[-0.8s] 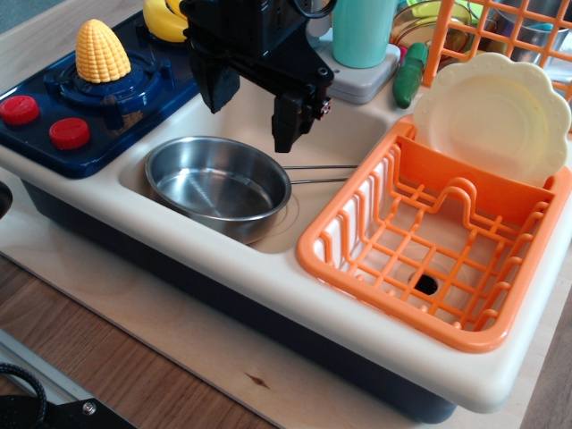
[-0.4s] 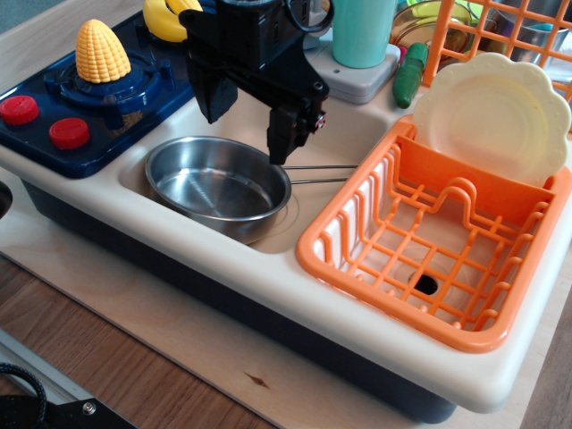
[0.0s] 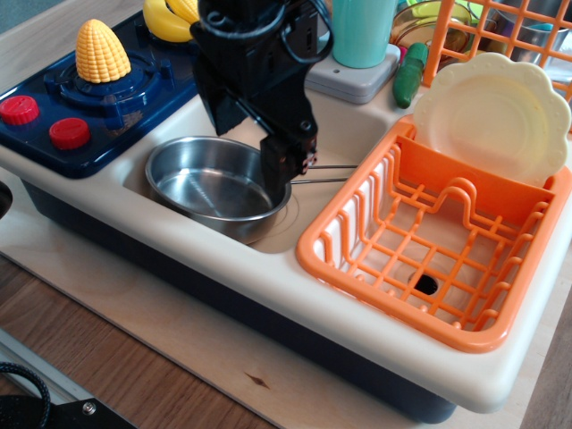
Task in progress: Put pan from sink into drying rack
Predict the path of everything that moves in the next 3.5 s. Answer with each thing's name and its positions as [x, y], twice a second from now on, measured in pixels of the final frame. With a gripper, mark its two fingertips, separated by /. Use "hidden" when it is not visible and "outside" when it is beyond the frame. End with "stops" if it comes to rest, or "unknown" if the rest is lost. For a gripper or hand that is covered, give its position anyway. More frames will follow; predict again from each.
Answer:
steel pan with wire handle: [222, 188] [222, 188] [222, 188] [221, 186] [208, 128] [253, 109] [358, 158] [428, 198]
cream scalloped plate: [492, 123] [492, 123] [492, 123] [492, 123] [492, 123] [492, 123] [502, 114] [514, 113]
black robot gripper: [220, 135]/[275, 202] [220, 180]/[268, 233] [230, 217]/[262, 250] [248, 234]/[256, 243] [243, 162]/[250, 171] [308, 139]/[315, 149] [422, 186]/[434, 201] [490, 225]/[504, 241]

